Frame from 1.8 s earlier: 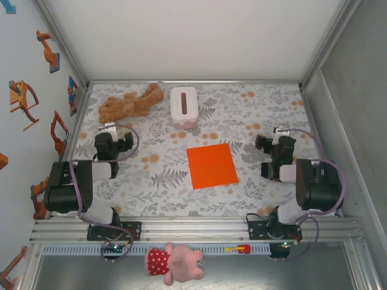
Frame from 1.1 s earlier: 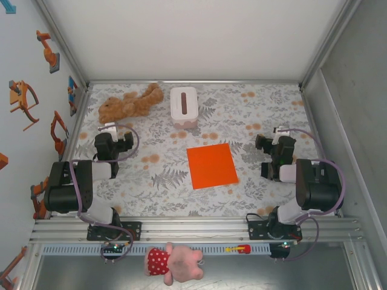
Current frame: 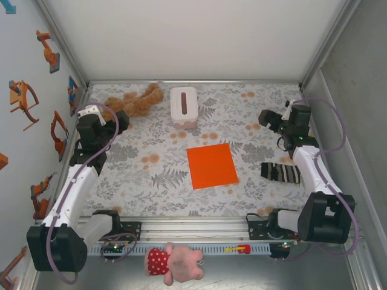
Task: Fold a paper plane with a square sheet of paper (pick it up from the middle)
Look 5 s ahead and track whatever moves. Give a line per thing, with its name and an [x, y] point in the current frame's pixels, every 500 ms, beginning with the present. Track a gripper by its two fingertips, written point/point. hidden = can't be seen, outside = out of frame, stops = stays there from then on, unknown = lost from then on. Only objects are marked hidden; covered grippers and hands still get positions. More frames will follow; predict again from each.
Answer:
orange paper sheet: [212, 166] [212, 166] [212, 166] [209, 165] [197, 164] [193, 164] [193, 164] [192, 163] [191, 162] stops
robot's left gripper: [102, 121]/[122, 114] [132, 134]/[147, 124] [148, 144]/[163, 135] [155, 147]/[168, 140] [168, 156]/[180, 150] [179, 156]/[190, 151] [177, 160]/[189, 155] [177, 162]/[189, 156] [177, 161]/[190, 155] [171, 163]/[185, 156] [173, 170]/[187, 162]
robot's right gripper: [264, 114]/[282, 122] [227, 141]/[242, 148] [217, 153]/[229, 160] [215, 158]/[227, 165] [201, 157]/[210, 166] [207, 154]/[216, 158] [205, 161]/[213, 164] [205, 161]/[212, 163] [200, 158]/[206, 161] [204, 161]/[211, 164] [201, 167]/[207, 169]

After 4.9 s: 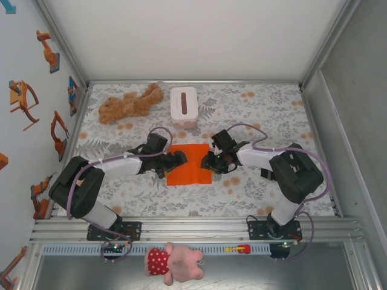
orange paper sheet: [189, 164] [187, 161] [186, 160] [185, 160] [185, 143] [187, 130] [190, 131] [197, 132] [214, 135] [209, 146] [202, 154]
robot's left gripper: [172, 171]/[186, 163] [174, 170]/[188, 161] [175, 168]/[190, 161] [175, 168]/[183, 165] [178, 151]/[183, 149] [185, 136]/[188, 133] [184, 139]/[186, 136] [175, 145]/[184, 137] [154, 143]/[169, 135] [159, 151]/[174, 141] [174, 160]/[188, 153]
robot's right gripper: [202, 167]/[208, 170] [198, 165]/[203, 167] [193, 163]/[197, 166] [198, 163]/[202, 165] [203, 140]/[209, 146] [195, 126]/[199, 133] [198, 125]/[200, 127] [204, 130]/[204, 130] [224, 120]/[224, 120] [200, 140]/[201, 140] [201, 144]/[201, 144]

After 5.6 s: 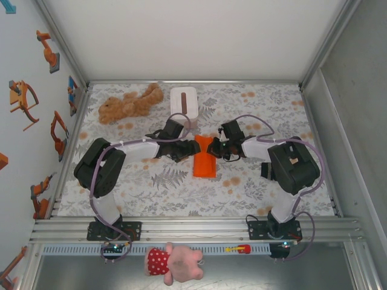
robot's right gripper: [207, 152]/[207, 152] [208, 150]/[208, 150] [210, 150]/[210, 151] [220, 151]/[223, 153] [226, 150]/[229, 152] [225, 150]/[229, 152] [222, 149]/[224, 151] [216, 153]/[216, 153] [213, 155]/[213, 155] stops

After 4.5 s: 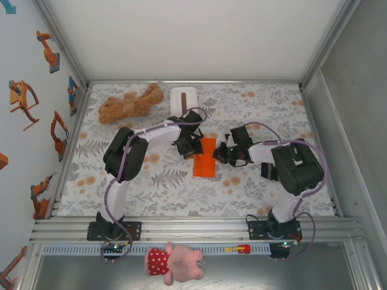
orange paper sheet: [204, 158] [204, 157] [203, 156] [198, 158] stops
robot's left gripper: [193, 159]/[200, 158] [193, 159]/[200, 157] [188, 155]/[197, 152] [198, 155]/[202, 154] [200, 158]/[203, 157] [198, 160]/[200, 159] [186, 161]/[188, 161] [190, 152]/[192, 151] [190, 154]/[192, 153] [183, 148]/[185, 147] [191, 151]/[192, 150]
robot's right gripper: [212, 157]/[212, 157] [212, 156]/[212, 157] [210, 157]/[210, 157] [204, 159]/[204, 159] stops

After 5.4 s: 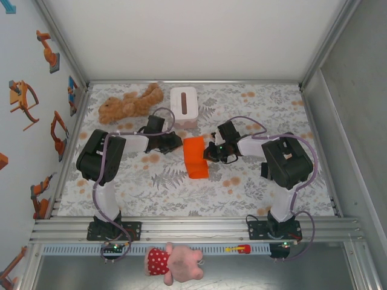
robot's left gripper: [181, 145]/[183, 144] [193, 144]/[195, 143] [181, 139]/[182, 138] [184, 145]/[185, 144] [192, 160]/[193, 159] [186, 164]/[188, 163] [192, 164]/[194, 164] [182, 170]/[184, 170] [195, 163]/[197, 162] [193, 173]/[194, 173] [191, 166]/[192, 166]

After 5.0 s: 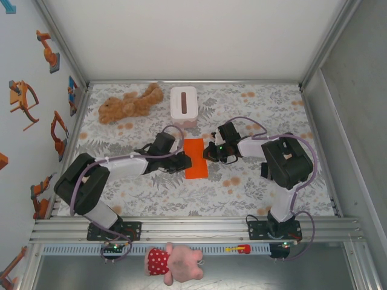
orange paper sheet: [195, 158] [195, 158] [199, 158] [201, 158] [200, 157] [200, 157] [200, 157] [200, 157] [201, 158] stops
robot's left gripper: [191, 166]/[192, 166] [193, 175]/[194, 175] [181, 172]/[184, 171] [191, 156]/[197, 154] [192, 154]/[198, 151] stops
robot's right gripper: [204, 160]/[204, 160] [204, 160]/[205, 160] [205, 157]/[206, 157] [216, 153]/[221, 156] [218, 164]/[226, 169] [212, 169]/[217, 172] [211, 173]/[214, 174] [211, 172]/[213, 173] [212, 171]/[212, 171] [213, 172]/[213, 172] [207, 164]/[207, 164]

